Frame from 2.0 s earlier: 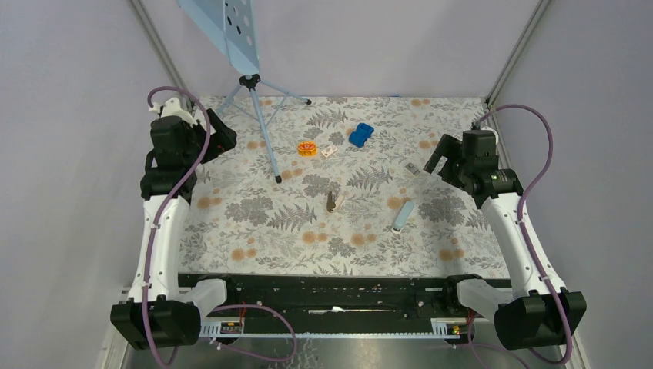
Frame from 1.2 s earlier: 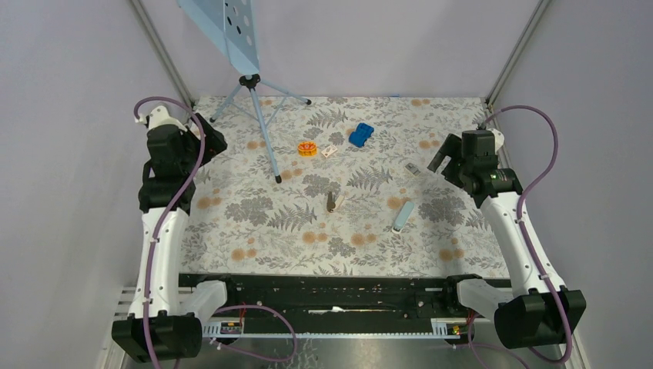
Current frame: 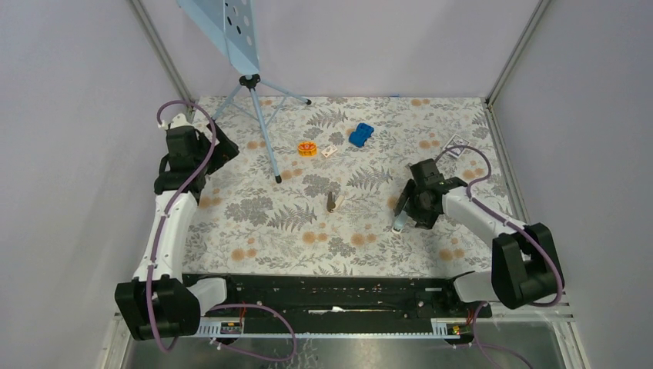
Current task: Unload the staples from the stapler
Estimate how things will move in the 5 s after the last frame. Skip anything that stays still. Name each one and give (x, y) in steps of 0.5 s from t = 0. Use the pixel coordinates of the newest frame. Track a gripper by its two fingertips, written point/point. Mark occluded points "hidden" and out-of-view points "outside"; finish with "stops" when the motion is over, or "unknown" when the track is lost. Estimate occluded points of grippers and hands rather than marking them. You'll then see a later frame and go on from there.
light blue stapler: (404, 216) (404, 216) (404, 216) (401, 212) (396, 205) (392, 200) (392, 197) (391, 194) (390, 191) (389, 189) (388, 186)
left gripper: (238, 148)/(232, 158) (240, 153)/(233, 163) (240, 153)/(233, 163) (253, 151)/(250, 166) (275, 146)/(279, 170) (289, 144)/(297, 173) (296, 145)/(303, 174) (302, 146)/(309, 175) (308, 147)/(315, 176) (315, 148)/(321, 176) (321, 149)/(327, 177)
right gripper: (396, 213)/(417, 226) (389, 213)/(412, 223) (394, 213)/(410, 221) (393, 210)/(408, 217) (391, 204)/(403, 211) (389, 200)/(401, 206) (388, 198)/(400, 204) (387, 196)/(399, 202) (387, 194)/(398, 200) stops

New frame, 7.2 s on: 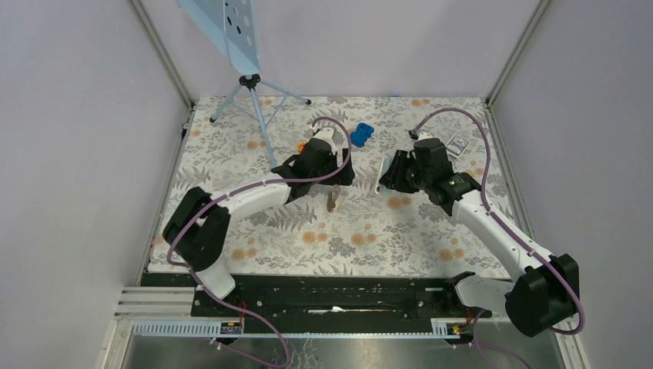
light blue stapler: (385, 174) (377, 182) (372, 181) (374, 185) (376, 188) (377, 191) (379, 190) (388, 186) (392, 184) (392, 182) (394, 169)
left gripper: (348, 153)/(352, 181) (345, 158)/(359, 185) (353, 168)/(364, 195) (354, 165)/(363, 191) (356, 162)/(361, 188) (357, 159)/(360, 185) (357, 160)/(360, 186) (353, 170)/(355, 199) (352, 177)/(353, 207) (350, 181)/(349, 210) (341, 182)/(338, 213)
right gripper: (381, 180)/(393, 189) (371, 185)/(386, 193) (366, 186)/(382, 193) (368, 189)/(383, 195) (369, 192)/(385, 198) (370, 195)/(387, 201) (372, 194)/(388, 200) (382, 188)/(397, 196) (387, 186)/(401, 194) (387, 183)/(401, 189) (388, 168)/(401, 172)

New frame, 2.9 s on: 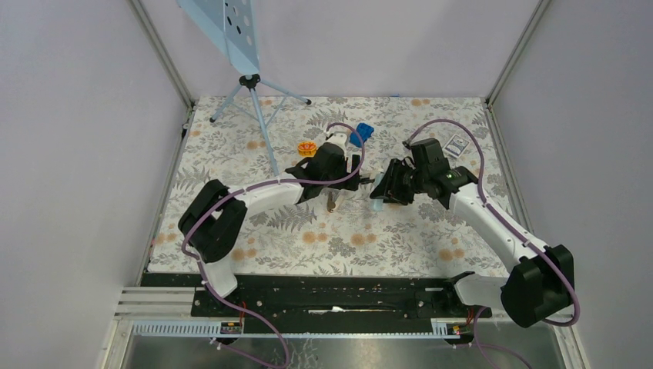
light blue stapler: (377, 191) (386, 186) (392, 184) (392, 183) (394, 172) (393, 153) stops
left gripper: (358, 158)/(360, 184) (354, 168)/(356, 197) (352, 176)/(353, 206) (352, 181)/(351, 209) (342, 182)/(339, 213) (335, 184)/(332, 216) (335, 182)/(333, 213) (322, 162)/(328, 190) (332, 181)/(334, 198) (330, 187)/(333, 198) (329, 192)/(333, 197)
right gripper: (370, 195)/(387, 201) (380, 189)/(396, 196) (387, 186)/(401, 194) (387, 184)/(401, 192) (388, 171)/(402, 175) (385, 153)/(399, 157) (382, 153)/(409, 158) (372, 193)/(389, 198) (372, 205)/(388, 211) stops

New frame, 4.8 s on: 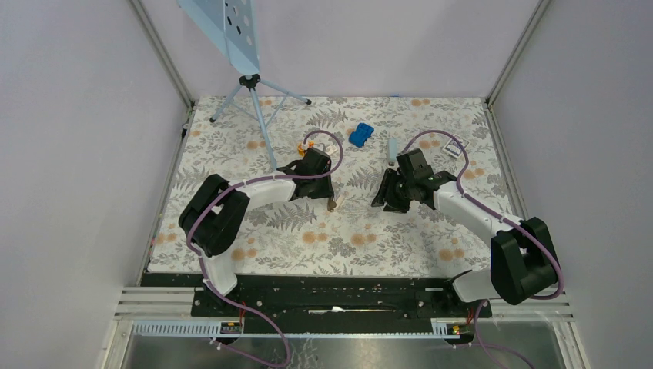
small brown and cream stapler: (333, 202) (332, 202) (331, 201) (334, 199) (333, 198) (334, 198) (337, 199) (340, 202) (343, 204) (347, 206) (349, 205)
left gripper: (330, 190)/(333, 198) (328, 195)/(333, 197) (326, 199)/(332, 196) (328, 197)/(333, 191) (328, 195)/(332, 189) (330, 195)/(334, 189) (333, 197)/(337, 191) (335, 198)/(339, 193) (336, 200)/(340, 195) (336, 204)/(340, 199) (337, 209)/(340, 204)
right gripper: (372, 205)/(388, 211) (371, 204)/(386, 210) (360, 199)/(376, 206) (346, 198)/(364, 207) (337, 197)/(354, 208) (335, 197)/(351, 210) (338, 198)/(352, 211) (343, 200)/(357, 213) (345, 203)/(359, 215) (350, 199)/(363, 213) (352, 196)/(364, 211)

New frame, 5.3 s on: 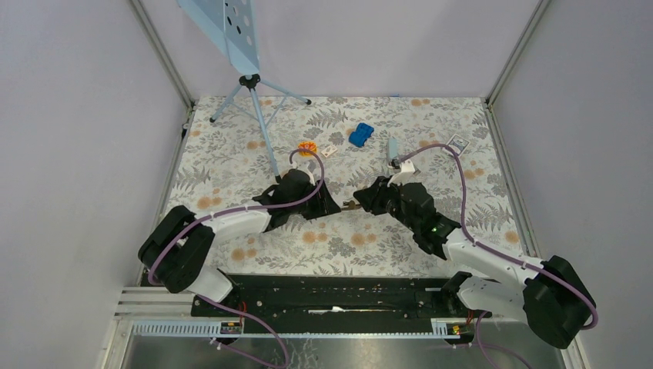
small brown and cream stapler: (351, 204) (359, 203) (356, 207) (355, 214) (350, 219) (351, 189) (358, 188) (360, 185) (351, 186) (347, 186) (350, 181)
left gripper: (339, 212)/(341, 207) (314, 200)/(319, 195) (301, 192)/(305, 180) (289, 191)/(293, 173) (288, 195)/(293, 176) (283, 195)/(286, 174) (280, 195)/(281, 168) (279, 193)/(278, 162) (280, 191)/(276, 158) stops
right gripper: (354, 194)/(364, 209) (357, 195)/(367, 210) (358, 200)/(357, 211) (355, 209)/(348, 219) (351, 210)/(343, 223) (342, 179)/(354, 193) (349, 181)/(360, 185) (357, 177)/(367, 179) (354, 177)/(363, 183) (351, 179)/(359, 187) (354, 173)/(362, 182)

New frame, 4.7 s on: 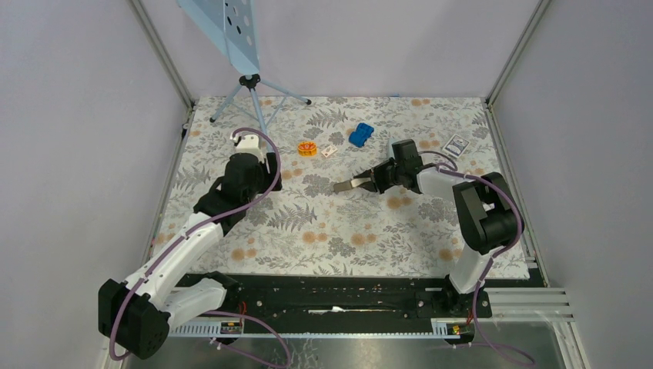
small brown and cream stapler: (349, 184) (351, 178) (357, 193) (358, 204) (357, 206) (357, 206) hidden hidden hidden hidden hidden
left gripper: (280, 190)/(276, 156) (282, 189)/(276, 156) (302, 175)/(316, 188) (343, 204)/(346, 227) (357, 202)/(361, 221) (360, 203)/(363, 212) (365, 180)/(370, 192) (375, 163)/(380, 176) (388, 152)/(393, 163) (393, 147)/(398, 158) (392, 147)/(397, 157)
right gripper: (353, 177)/(360, 187) (355, 168)/(364, 177) (365, 179)/(359, 189) (365, 190)/(362, 203) (362, 195)/(359, 208) (364, 192)/(364, 203) (384, 174)/(401, 171) (400, 170)/(423, 170) (413, 176)/(431, 196) (416, 178)/(433, 204) (415, 180)/(433, 206)

